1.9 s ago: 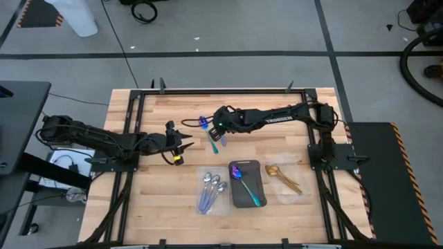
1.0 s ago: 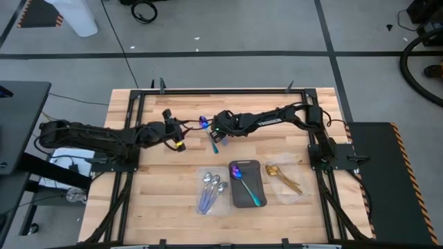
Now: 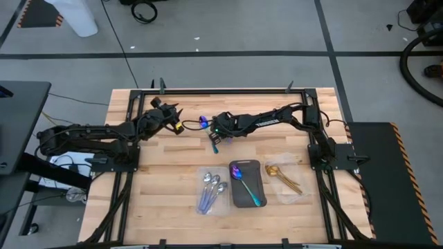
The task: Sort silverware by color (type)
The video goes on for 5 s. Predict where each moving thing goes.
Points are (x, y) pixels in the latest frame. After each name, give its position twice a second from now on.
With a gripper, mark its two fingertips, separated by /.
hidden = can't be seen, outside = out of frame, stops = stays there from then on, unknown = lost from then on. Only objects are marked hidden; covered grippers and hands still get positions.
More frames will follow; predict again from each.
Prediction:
silver spoon with lavender handle: (224, 130) hidden hidden hidden hidden (224, 129) (228, 129) (229, 129) (231, 129) (220, 126) (209, 122)
robot's left gripper: (179, 104)/(182, 109) (180, 105)/(183, 110) (192, 123)/(193, 128) (192, 123)/(193, 129) (192, 123)/(193, 128) (192, 122)/(193, 128) (192, 122)/(193, 128) (192, 122)/(193, 128) (192, 122)/(193, 128) (192, 123)/(194, 129) (196, 122)/(197, 128)
robot's right gripper: (222, 133)/(224, 131) (223, 133)/(224, 132) (217, 125)/(218, 124) (215, 128)/(216, 127) (218, 130)/(219, 128) (222, 134)/(226, 128) (229, 134)/(232, 129) (234, 138)/(235, 137) (233, 136)/(234, 135) (227, 131)/(228, 129) (212, 124)/(213, 122)

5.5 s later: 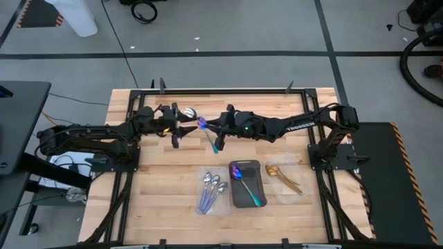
silver spoon with lavender handle: (198, 119) (195, 122) (195, 123) (195, 123) (196, 123) (199, 124) (202, 134) (202, 154) (203, 178) (206, 191) (208, 194)
robot's left gripper: (197, 120)/(198, 127) (197, 117)/(197, 126) (200, 118)/(200, 127) (200, 120)/(200, 123) (201, 120)/(201, 122) (203, 119)/(203, 120) (208, 130)/(208, 131) (209, 155)/(209, 157) (209, 169)/(209, 170) (214, 181)/(215, 182) (214, 186)/(215, 187)
robot's right gripper: (205, 125)/(206, 123) (203, 129)/(203, 126) (201, 129)/(202, 127) (201, 130)/(202, 127) (202, 129)/(203, 125) (212, 130)/(216, 120) (232, 127)/(237, 119) (239, 136)/(244, 128) (239, 156)/(242, 147) (242, 164)/(244, 155) (244, 165)/(246, 156)

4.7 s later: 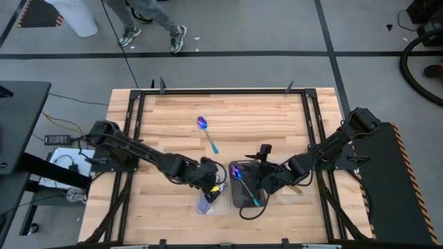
white plastic bin: (75, 12) (73, 12) (88, 11) (83, 12) (113, 20) (174, 33) (247, 29) (322, 20) hidden hidden hidden
robot's left gripper: (214, 184)/(214, 185) (214, 188)/(215, 189) (212, 190)/(214, 192) (219, 179)/(222, 183) (216, 148)/(220, 151) (205, 135)/(212, 138) (204, 132)/(211, 135) (204, 135)/(210, 137) (205, 138)/(205, 138) (207, 138)/(207, 138) (212, 135)/(213, 135)

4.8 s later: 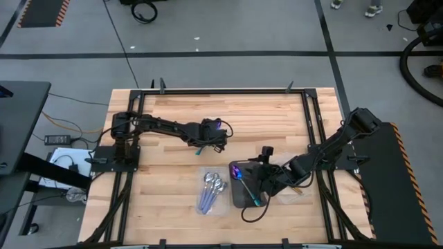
iridescent spoon: (209, 137) (221, 136) (233, 135) (244, 134) (251, 141) (253, 143) (251, 147) (245, 151) (245, 153) (244, 162) (245, 170)
robot's left gripper: (209, 136)/(210, 136) (214, 134)/(215, 134) (231, 133)/(231, 134) (244, 135)/(244, 135) (251, 139)/(251, 139) (252, 141)/(252, 142) (252, 141)/(252, 142) (246, 139)/(250, 147) (235, 149)/(238, 158) (225, 149)/(229, 158) (217, 145)/(219, 153)
robot's right gripper: (247, 168)/(249, 159) (254, 157)/(257, 148) (254, 152)/(257, 142) (253, 154)/(256, 143) (246, 154)/(248, 142) (244, 151)/(245, 143) (244, 147)/(244, 146) (245, 148)/(245, 146) (246, 153)/(246, 152) (243, 167)/(243, 166) (243, 175)/(243, 175)

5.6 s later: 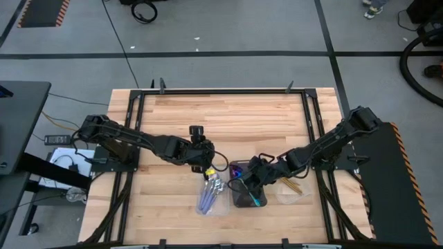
robot's left gripper: (208, 141)/(209, 149) (208, 147)/(208, 156) (197, 143)/(199, 151) (192, 143)/(194, 151) (191, 144)/(192, 151) (191, 146)/(193, 154) (191, 145)/(192, 153) (182, 140)/(184, 147) (176, 136)/(178, 141) (174, 134)/(175, 139) (170, 138)/(171, 142)
robot's right gripper: (245, 183)/(245, 182) (247, 183)/(247, 183) (249, 181)/(249, 181) (249, 181)/(249, 181) (247, 181)/(248, 180) (244, 179)/(245, 177) (244, 159)/(244, 159) (249, 139)/(249, 139) (266, 126)/(266, 126) (278, 122)/(278, 122) (279, 123)/(279, 123)

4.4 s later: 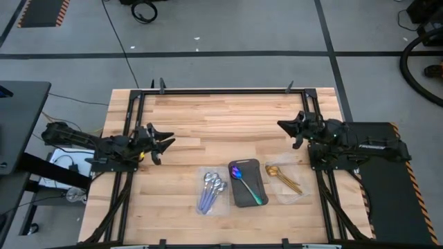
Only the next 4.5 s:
robot's left gripper: (174, 134)/(175, 139) (171, 135)/(172, 140) (167, 147)/(167, 151) stops

